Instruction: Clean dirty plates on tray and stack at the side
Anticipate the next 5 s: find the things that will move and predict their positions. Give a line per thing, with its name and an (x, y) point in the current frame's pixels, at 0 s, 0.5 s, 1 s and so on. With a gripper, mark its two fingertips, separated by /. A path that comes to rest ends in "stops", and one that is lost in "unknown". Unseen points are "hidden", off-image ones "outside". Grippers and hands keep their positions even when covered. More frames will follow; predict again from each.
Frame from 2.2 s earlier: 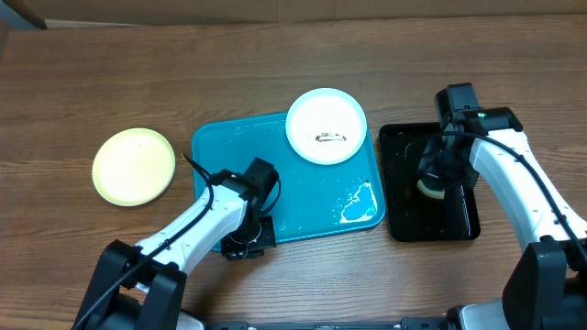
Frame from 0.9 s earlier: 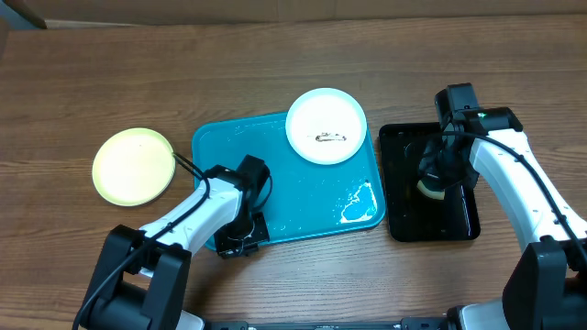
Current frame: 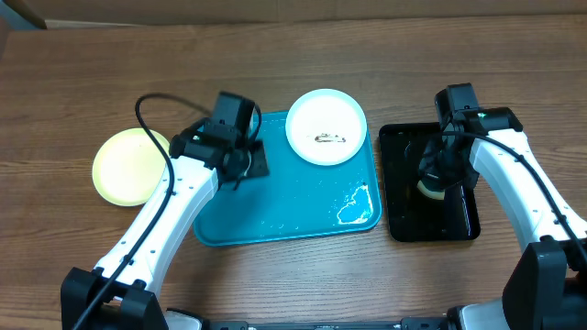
white plate: (327, 127) (327, 127) (327, 127) (320, 149) (314, 171) (312, 187) (318, 192) (320, 192) stops
green and yellow sponge: (432, 181) (432, 181) (433, 182) (424, 179) (416, 175) (382, 176) (319, 185) (307, 196) (319, 198) (349, 193) (372, 179)
robot's left gripper: (243, 175)/(261, 171) (259, 102)/(287, 102) (278, 112)/(293, 112) (283, 131)/(285, 131) (270, 173)/(270, 173) (277, 193)/(277, 193) stops
robot's right gripper: (439, 180)/(440, 180) (439, 180)/(440, 180) (440, 182)/(440, 182) (440, 182)/(440, 182) (440, 182)/(440, 182) (376, 170)/(376, 170) (320, 187)/(320, 187) (306, 199)/(306, 199) (324, 204)/(324, 204) (356, 196)/(356, 196) (377, 175)/(377, 175)

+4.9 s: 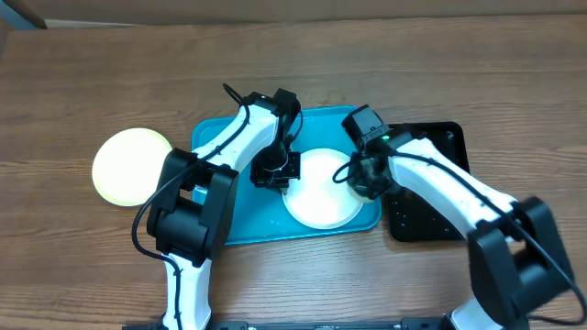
white plate: (323, 189) (312, 182) (293, 171) (273, 159) (257, 150) (254, 151) (246, 132) (240, 128) (228, 134) (183, 137) (127, 151)
green and yellow sponge: (362, 182) (411, 165) (414, 172) (417, 179) (419, 184) (415, 182) (420, 172) stops
robot's left gripper: (283, 193)/(283, 193) (270, 183)/(270, 183) (232, 151)/(233, 151) (227, 142)/(227, 142) (226, 141)/(226, 141) (221, 144)/(221, 144) (210, 144)/(210, 144) (205, 142)/(205, 142) (186, 146)/(187, 146) (141, 153)/(141, 153) (95, 181)/(95, 181)
robot's right gripper: (371, 182)/(371, 182) (422, 164)/(423, 165) (424, 170)/(424, 170) (407, 182)/(407, 182) (417, 184)/(417, 184) (419, 183)/(419, 183) (422, 172)/(422, 172) stops

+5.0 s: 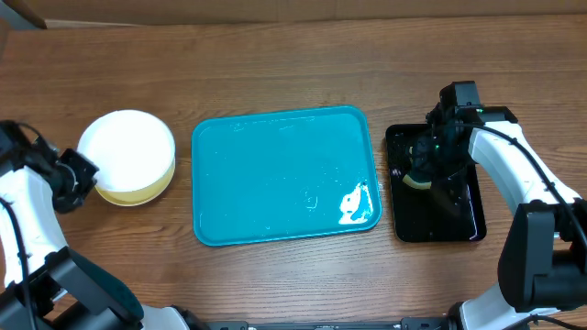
white plate: (127, 151) (128, 166) stops
green and yellow sponge: (418, 169) (418, 169) (417, 166) (408, 167) (399, 164) (390, 159) (391, 159) (400, 162) (408, 166) (414, 170) (414, 170)
robot's left gripper: (95, 181)/(95, 181) (86, 190)/(96, 177) (125, 179)/(139, 163) (209, 169)/(215, 166) (228, 172)/(231, 171) (228, 173)/(231, 172) (226, 173)/(232, 171) (223, 174)/(229, 172) stops
robot's right gripper: (420, 170)/(420, 170) (420, 171)/(420, 171) (419, 167)/(419, 167) (405, 170)/(405, 170) (395, 162)/(395, 162) (386, 157)/(386, 157) (398, 169)/(398, 169) (405, 161)/(425, 164) (364, 186)/(364, 186) (360, 218)/(360, 218) (363, 232)/(363, 232)

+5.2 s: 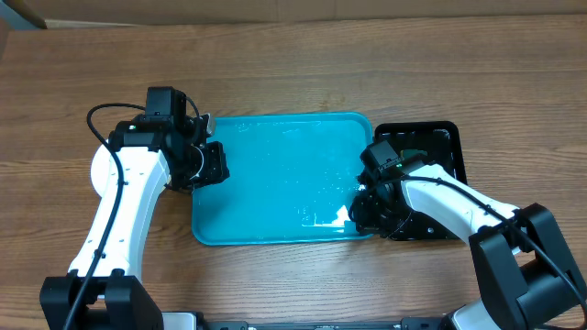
robot's left gripper: (221, 176)/(227, 174) (219, 176)/(229, 173) (198, 195)/(238, 184) (171, 194)/(219, 185) (153, 217)/(207, 213) (155, 228)/(208, 223) stops
robot's right gripper: (363, 234)/(363, 234) (357, 216)/(357, 216) (388, 148)/(411, 152) (416, 155)/(461, 163) (439, 197)/(491, 203) (441, 201)/(493, 208) (448, 202)/(502, 211) (451, 182)/(503, 185) (439, 179)/(488, 178) (429, 187)/(478, 185) (429, 187)/(478, 185)

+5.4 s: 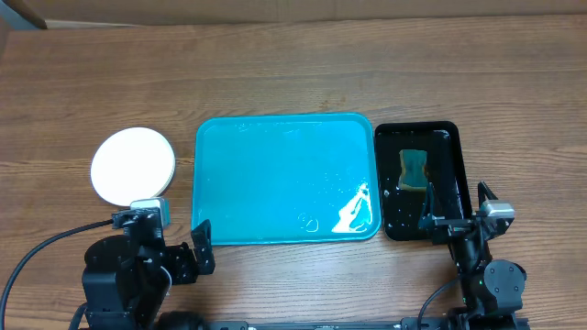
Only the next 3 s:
robot's left gripper: (154, 229)/(207, 223) (169, 212)/(218, 210) (175, 188)/(224, 192) (179, 192)/(226, 196) stops

